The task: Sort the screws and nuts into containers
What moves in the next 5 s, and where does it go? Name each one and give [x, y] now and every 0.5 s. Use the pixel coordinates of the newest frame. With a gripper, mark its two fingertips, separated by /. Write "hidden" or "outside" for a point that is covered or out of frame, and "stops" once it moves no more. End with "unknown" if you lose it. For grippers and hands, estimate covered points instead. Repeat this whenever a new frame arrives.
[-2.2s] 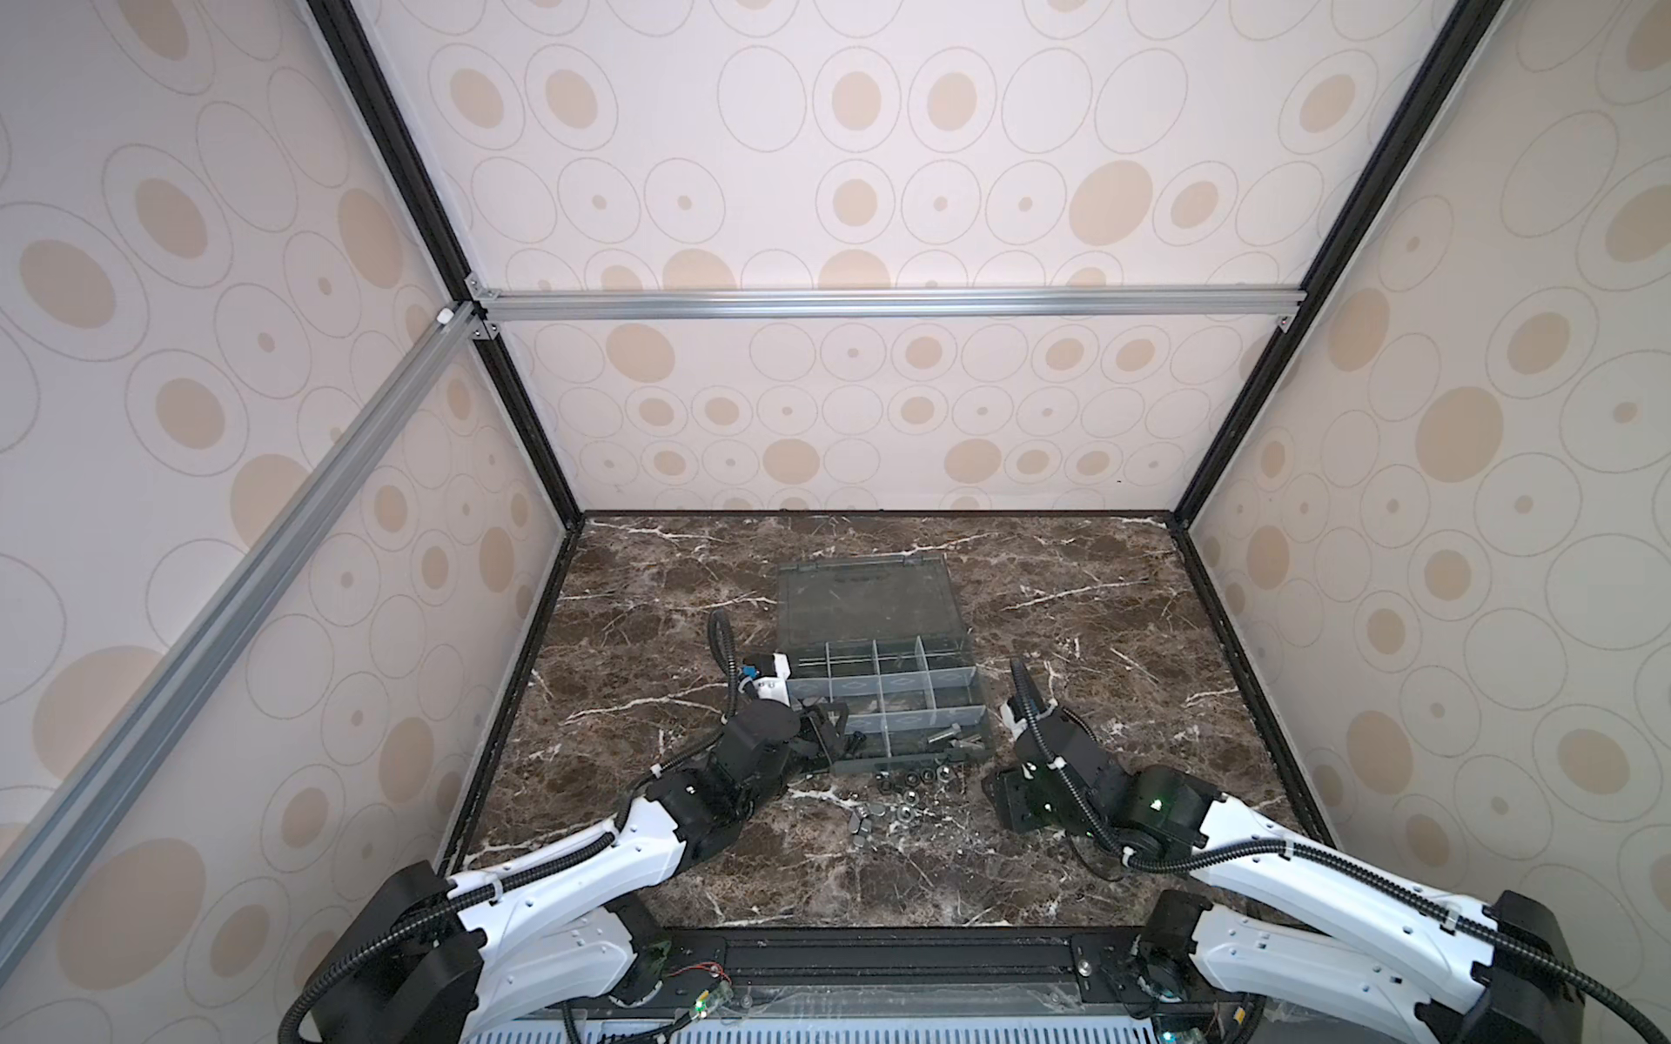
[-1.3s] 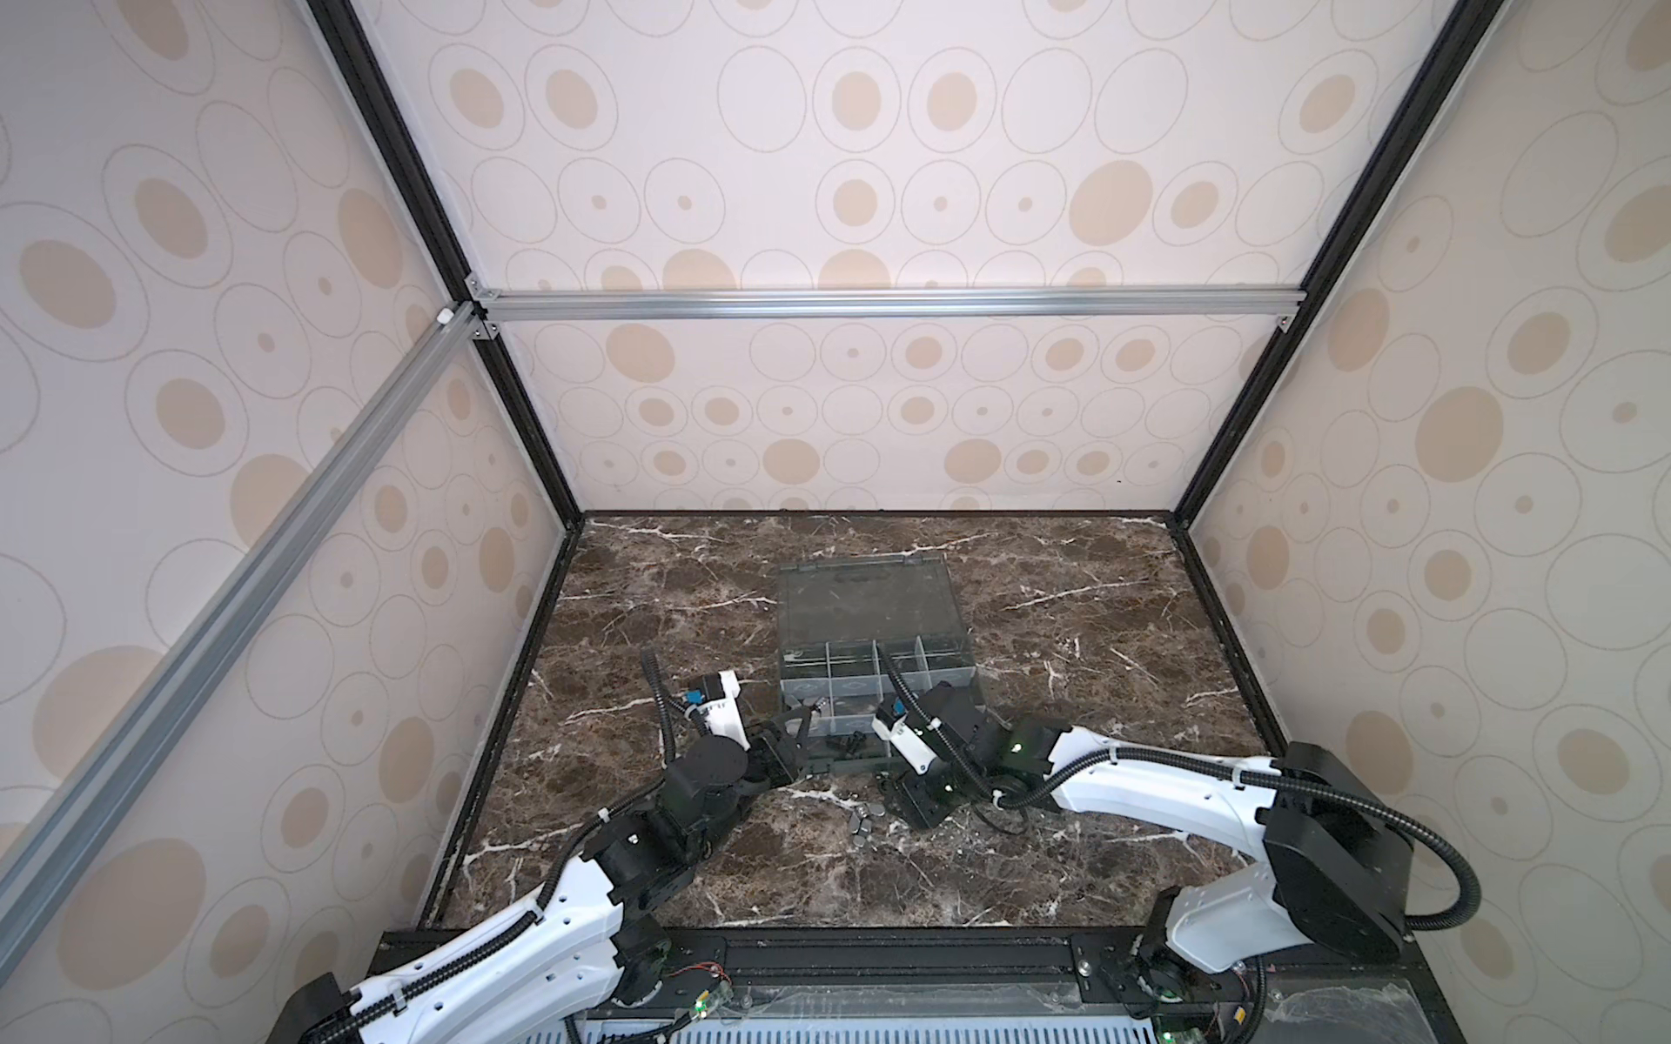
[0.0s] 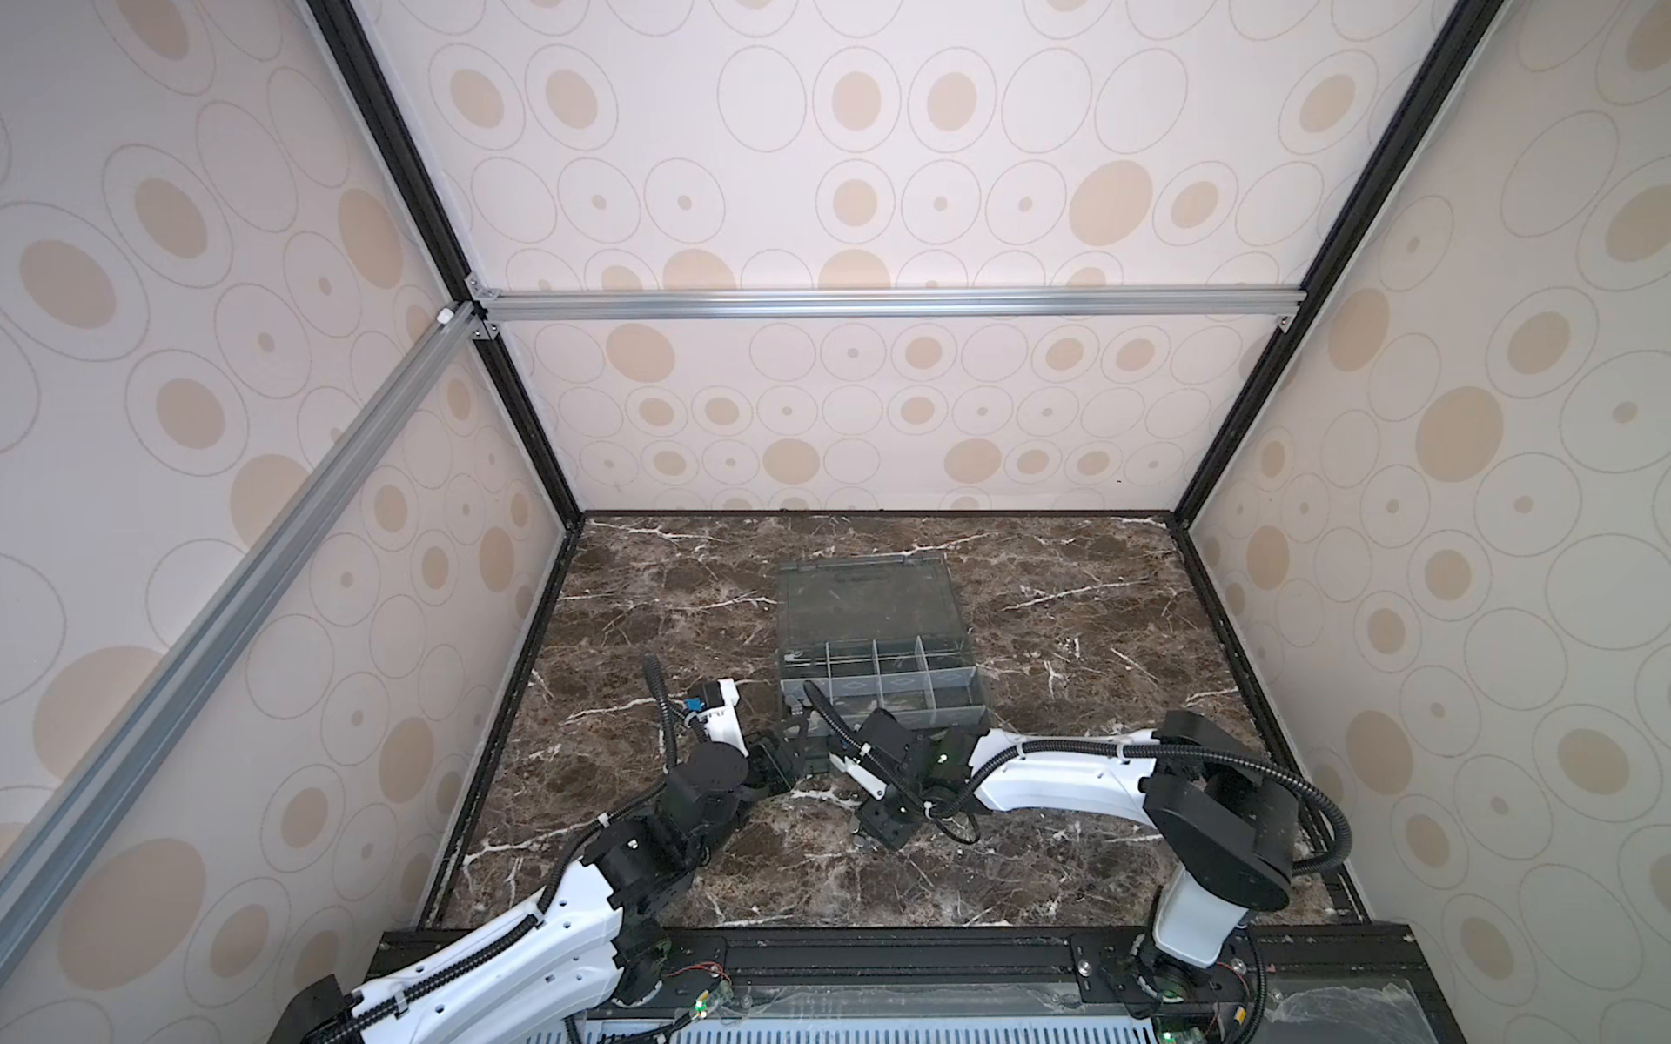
robot's left gripper: [782, 732]/[805, 722] [785, 732]/[808, 723] [782, 729]/[805, 719] [779, 731]/[801, 721] [778, 731]/[800, 721] [777, 733]/[799, 722] [784, 736]/[806, 725] [785, 736]/[807, 726] [790, 736]/[813, 726] [813, 747]/[837, 739] [828, 761]/[852, 755]
robot's right gripper: [867, 831]/[888, 804] [863, 832]/[882, 802] [858, 821]/[872, 798] [857, 808]/[863, 798] [862, 797]/[869, 789] [843, 719]/[851, 713] [809, 698]/[816, 693] [808, 697]/[828, 683] [857, 714]/[879, 699] [917, 751]/[941, 737] [941, 774]/[967, 763]

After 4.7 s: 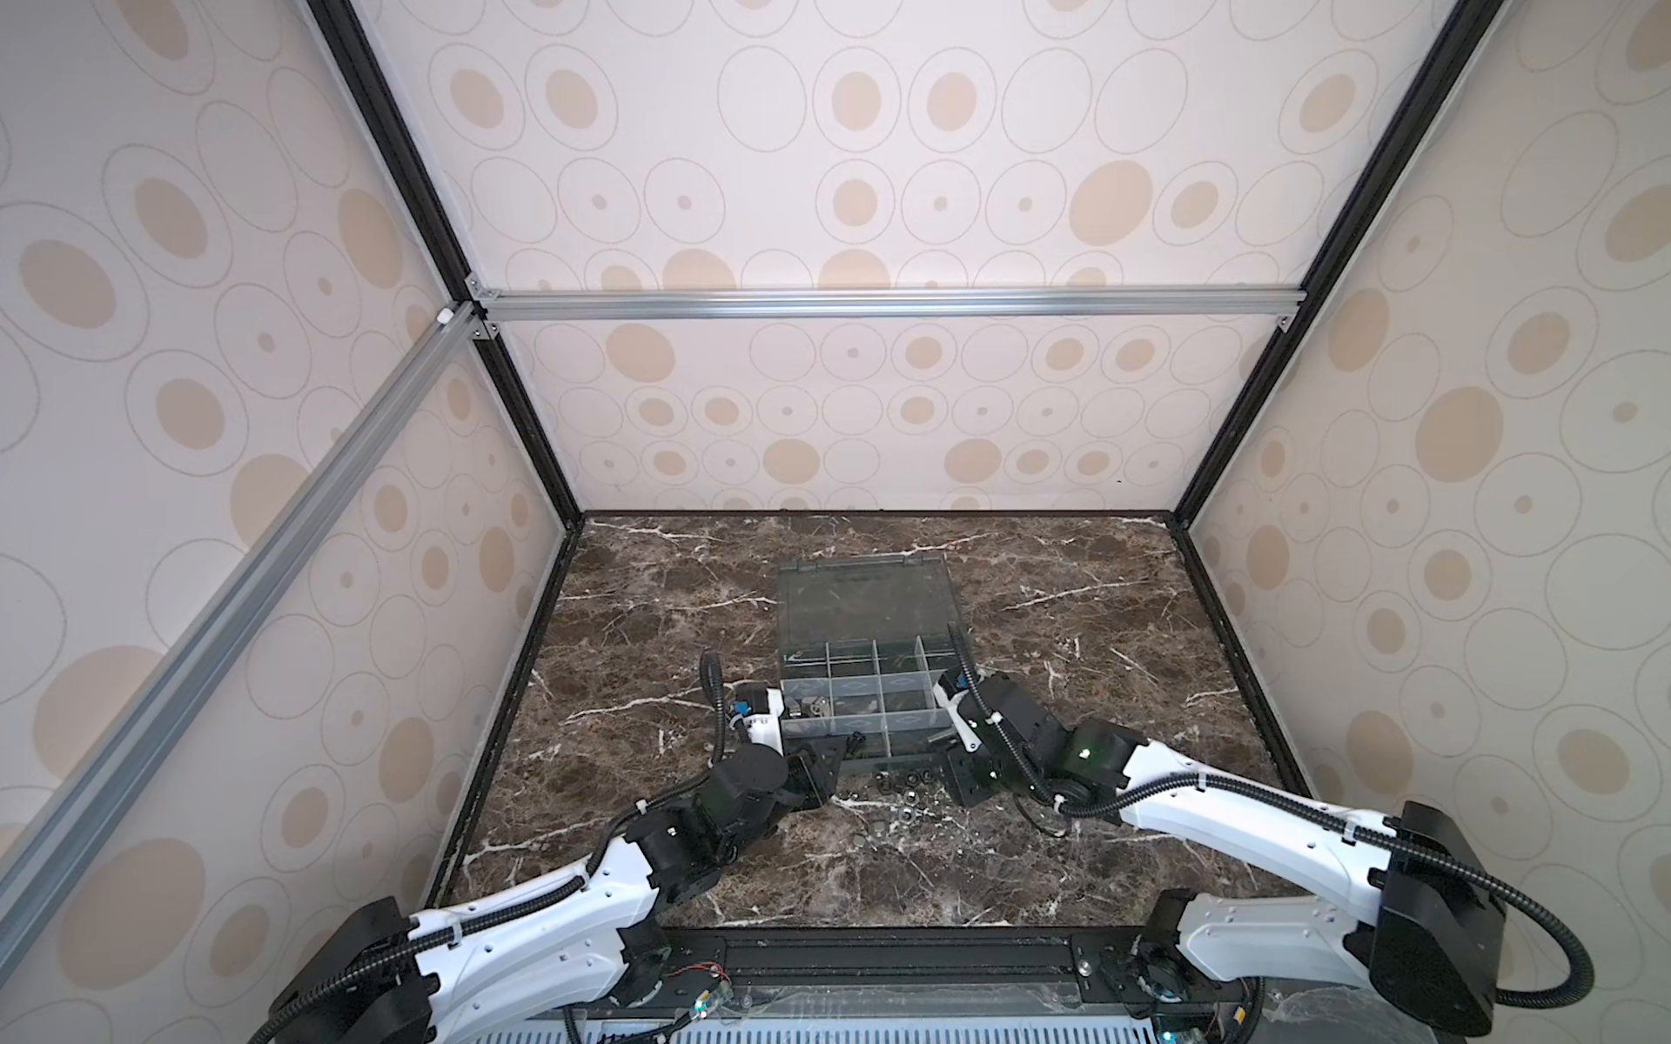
robot's left gripper: [820, 752]/[844, 745] [833, 770]/[859, 765] [843, 792]/[869, 788] [854, 827]/[882, 824] [861, 849]/[891, 846] [858, 848]/[890, 846] [861, 848]/[891, 847] [861, 848]/[886, 849] [857, 844]/[876, 845] [848, 840]/[866, 840] [848, 838]/[863, 839]

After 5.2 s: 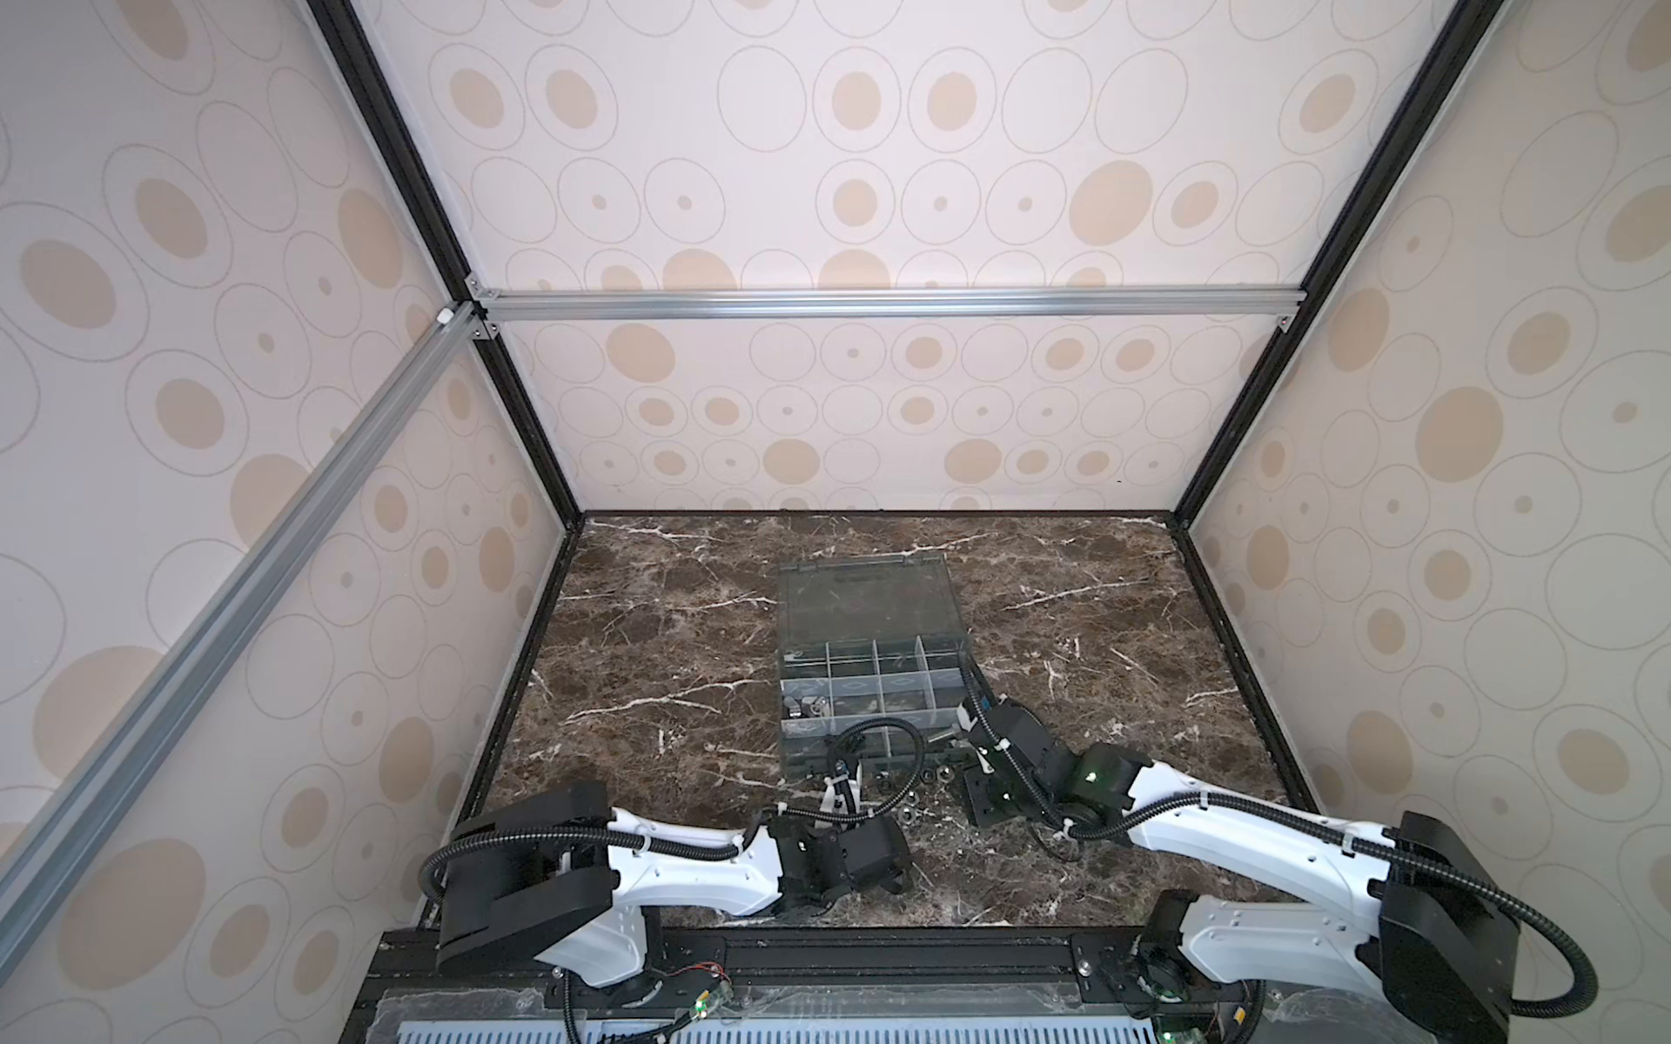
robot's left gripper: [850, 834]/[862, 835] [855, 822]/[862, 822] [832, 725]/[840, 725] [830, 684]/[837, 683] [839, 679]/[858, 678] [824, 678]/[850, 675] [795, 700]/[822, 693] [778, 725]/[802, 716] [776, 737]/[798, 727] [782, 745]/[805, 735] [786, 749]/[808, 739]
robot's right gripper: [953, 789]/[980, 780] [953, 790]/[980, 780] [954, 790]/[980, 780] [956, 788]/[983, 779] [957, 788]/[984, 779] [957, 787]/[984, 778] [957, 784]/[983, 775] [956, 784]/[983, 776] [952, 788]/[978, 780] [934, 799]/[959, 789] [895, 825]/[918, 808]

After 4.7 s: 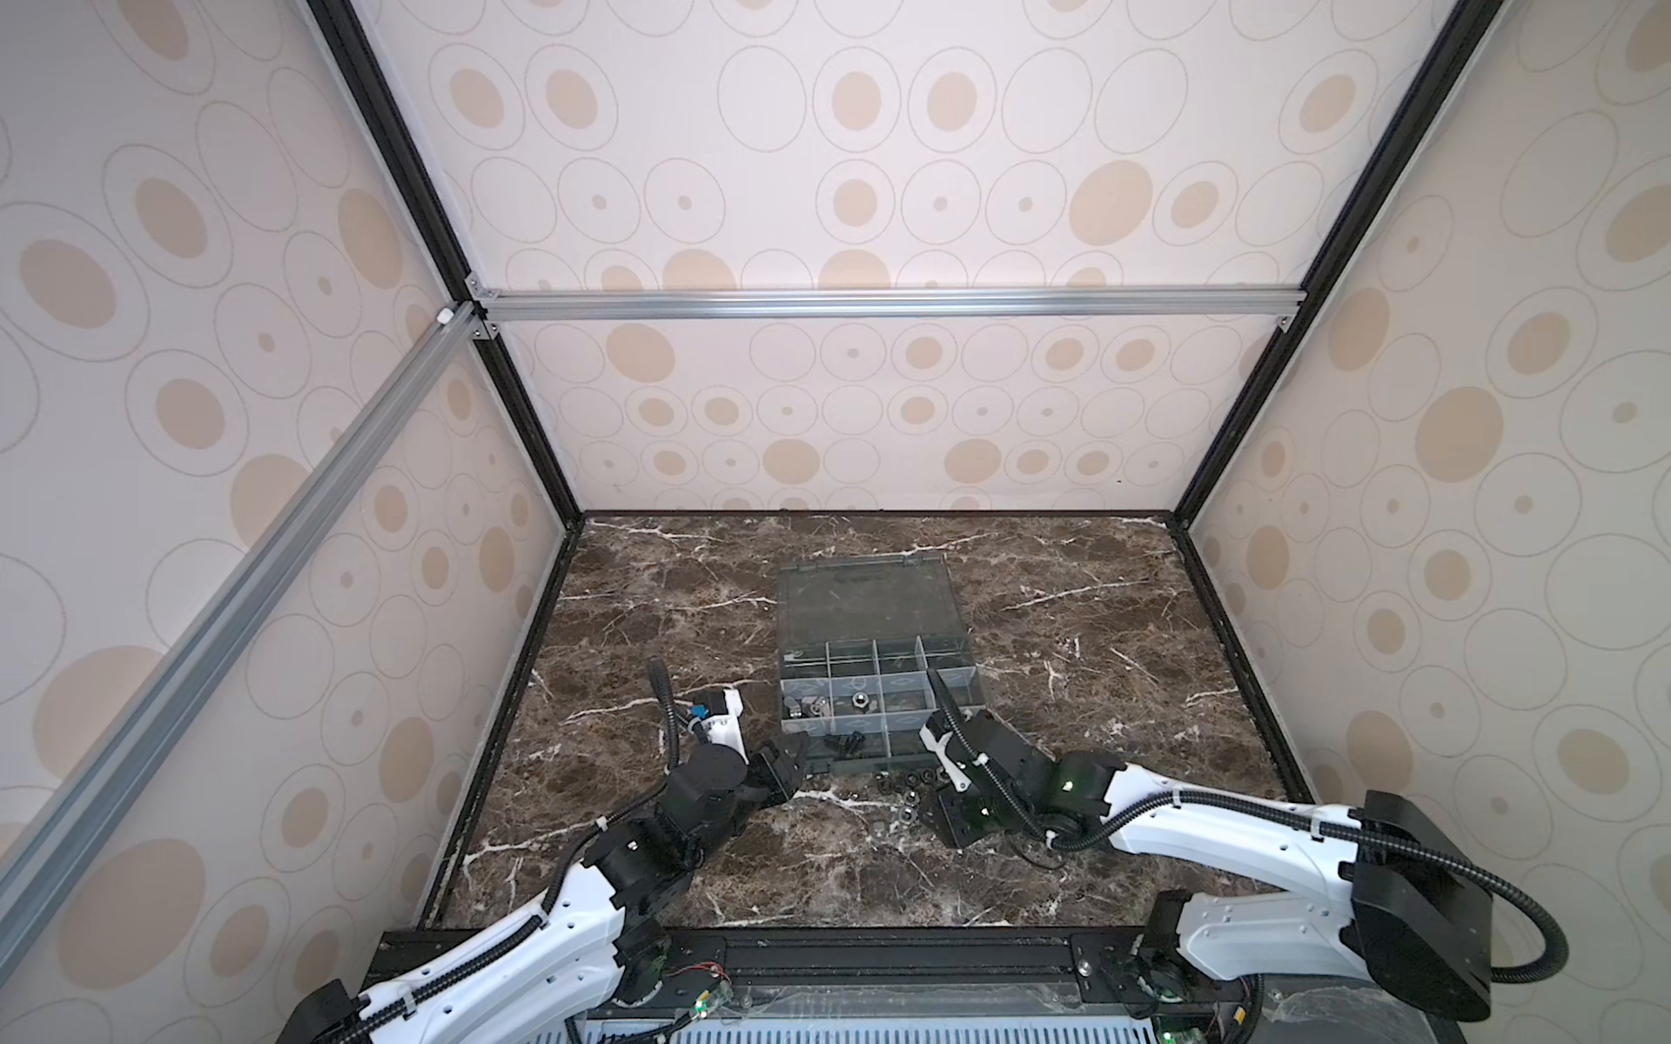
silver hex nut: [895, 827] hidden hidden hidden hidden hidden hidden hidden [864, 705] stops
robot's left gripper: [785, 748]/[808, 738] [785, 749]/[807, 738] [781, 749]/[802, 738] [779, 752]/[800, 741] [779, 752]/[800, 740] [778, 753]/[800, 742] [780, 754]/[802, 743] [782, 755]/[804, 744] [786, 756]/[808, 745] [800, 768]/[824, 759] [809, 773]/[833, 764]
robot's right gripper: [920, 817]/[944, 804] [886, 836]/[906, 813] [880, 852]/[892, 821] [871, 842]/[880, 819] [873, 829]/[876, 822] [861, 768]/[865, 762] [855, 682]/[860, 678] [848, 689]/[866, 675] [861, 682]/[879, 668] [904, 705]/[924, 692] [918, 716]/[938, 703]

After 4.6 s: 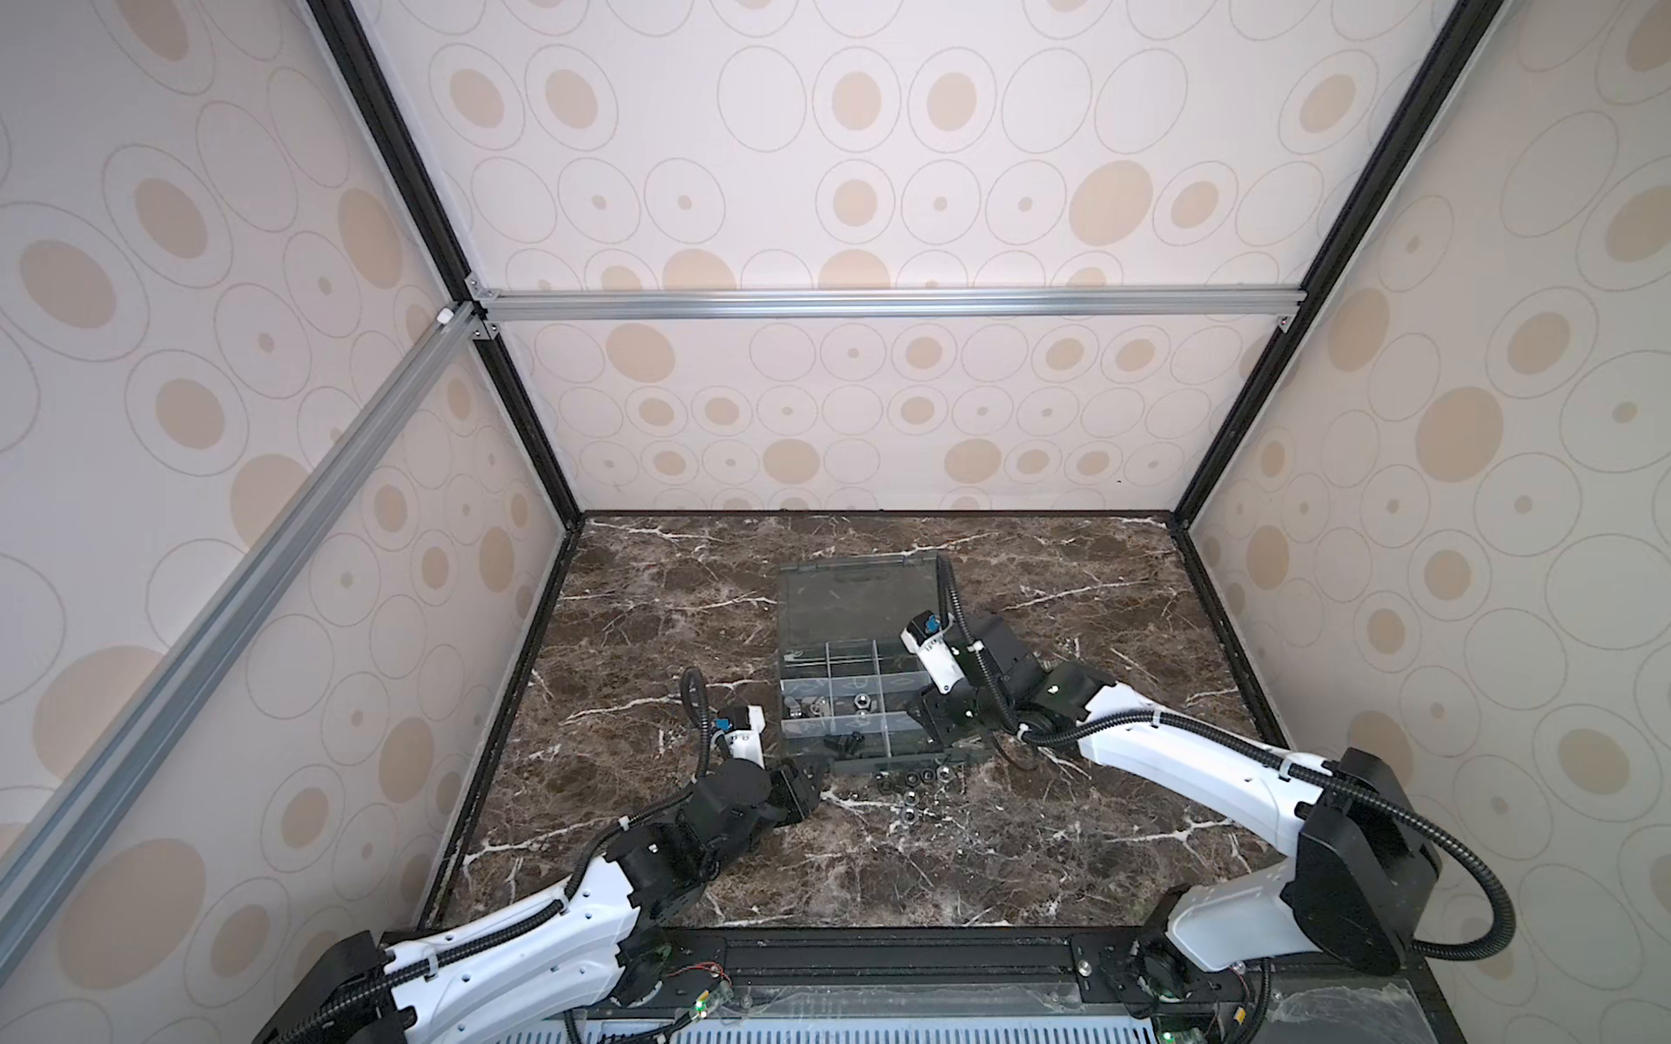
robot's left gripper: [802, 769]/[825, 761] [811, 774]/[835, 766] [840, 786]/[866, 781] [884, 801]/[916, 803] [904, 817]/[938, 821] [910, 816]/[937, 820] [917, 816]/[936, 820] [915, 819]/[929, 822] [920, 801]/[935, 804] [897, 699]/[911, 699] [867, 651]/[881, 650]
robot's right gripper: [908, 709]/[928, 695] [920, 717]/[940, 704] [941, 733]/[962, 721] [965, 739]/[988, 729] [982, 739]/[1006, 730] [986, 741]/[1010, 733] [989, 744]/[1013, 736] [993, 744]/[1017, 736] [996, 746]/[1020, 739] stops

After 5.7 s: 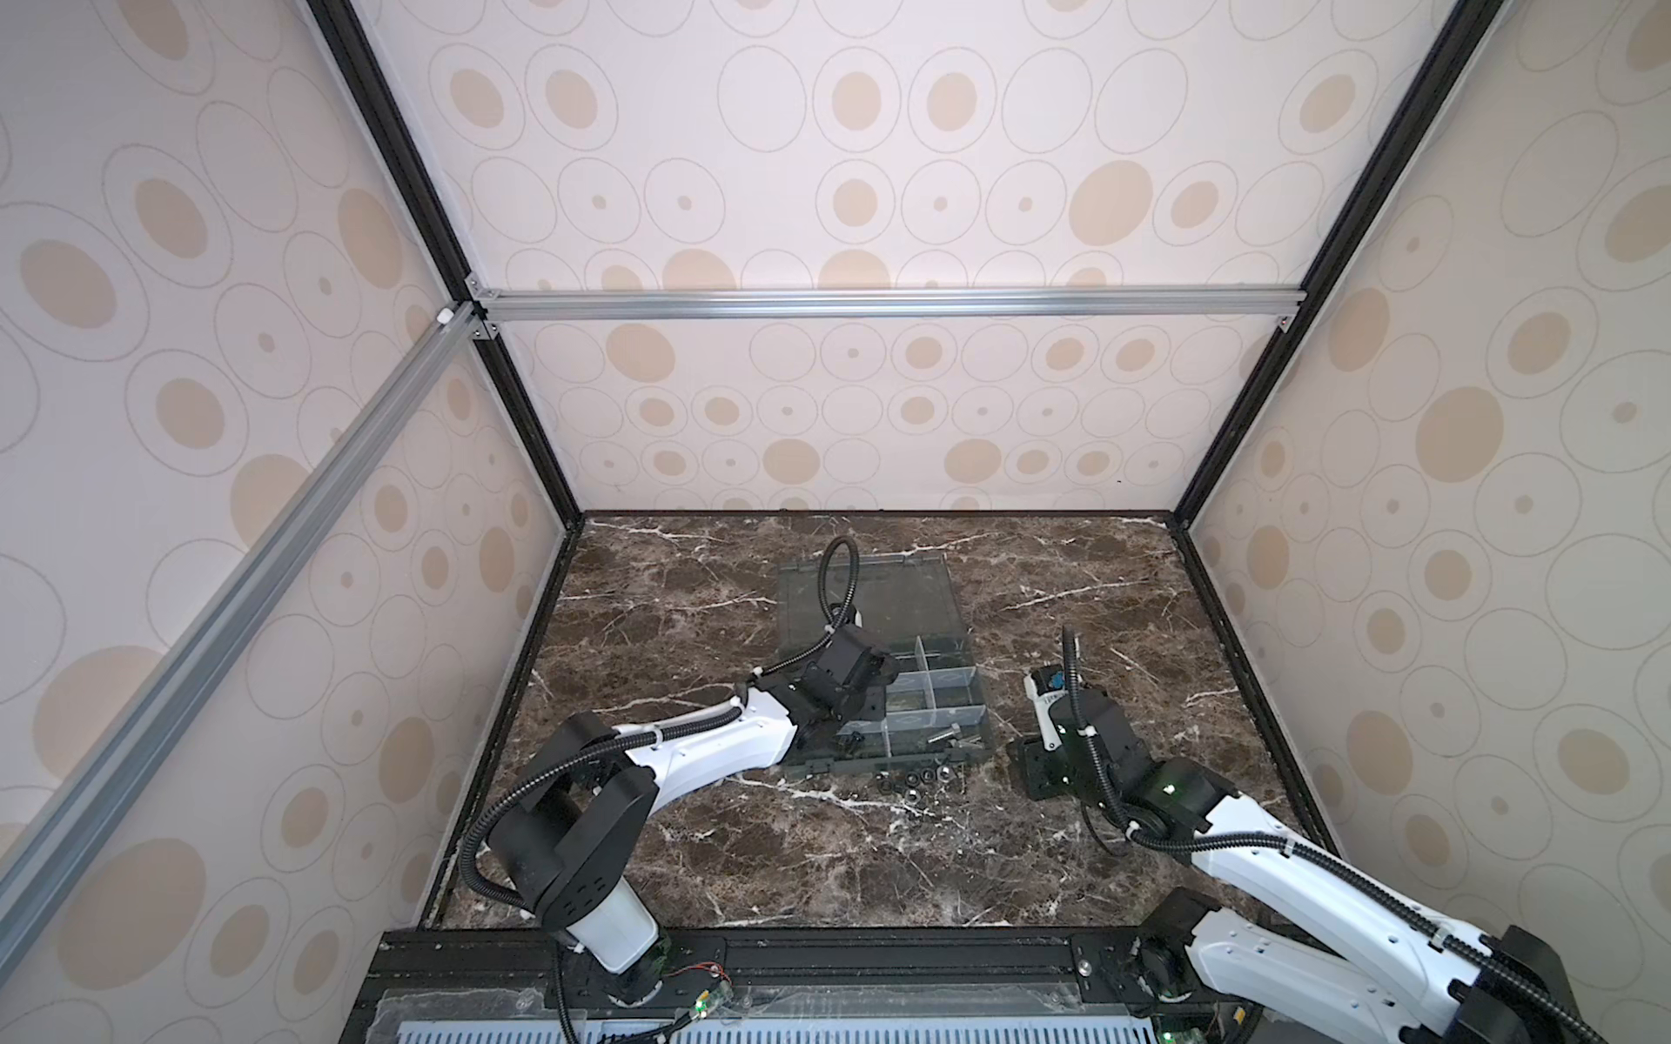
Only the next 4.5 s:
robot's left gripper: [851, 680]/[880, 678] [840, 677]/[879, 673] [825, 697]/[866, 690] [825, 702]/[866, 693] [825, 704]/[865, 695] stops
robot's right gripper: [1009, 747]/[1034, 741] [1011, 750]/[1037, 745] [1004, 759]/[1029, 753] [1001, 779]/[1026, 774] [981, 794]/[1006, 787] [966, 798]/[992, 789] [947, 789]/[973, 778] [939, 782]/[965, 770] [945, 772]/[970, 762] [950, 769]/[963, 764]

